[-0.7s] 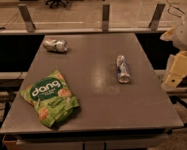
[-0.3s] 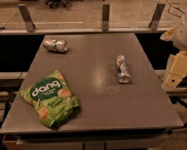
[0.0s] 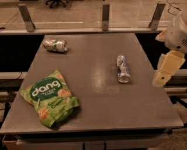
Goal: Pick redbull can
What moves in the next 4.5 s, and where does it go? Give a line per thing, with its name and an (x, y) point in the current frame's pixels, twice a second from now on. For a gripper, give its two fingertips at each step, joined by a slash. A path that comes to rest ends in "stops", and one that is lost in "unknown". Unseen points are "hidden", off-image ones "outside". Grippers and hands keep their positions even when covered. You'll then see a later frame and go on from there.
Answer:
silver and blue Red Bull can: (123, 69) (123, 69) (123, 69) (123, 69) (123, 69) (125, 67) (124, 67) (120, 63) (117, 57) (115, 53)
robot gripper: (157, 85)/(156, 38) (141, 79)/(151, 42) (128, 75)/(144, 44) (117, 72)/(135, 46) (112, 74)/(130, 52) (114, 73)/(126, 59) (116, 71)/(122, 64) (112, 67)/(118, 60) (109, 62)/(114, 54) (108, 58)/(112, 49)

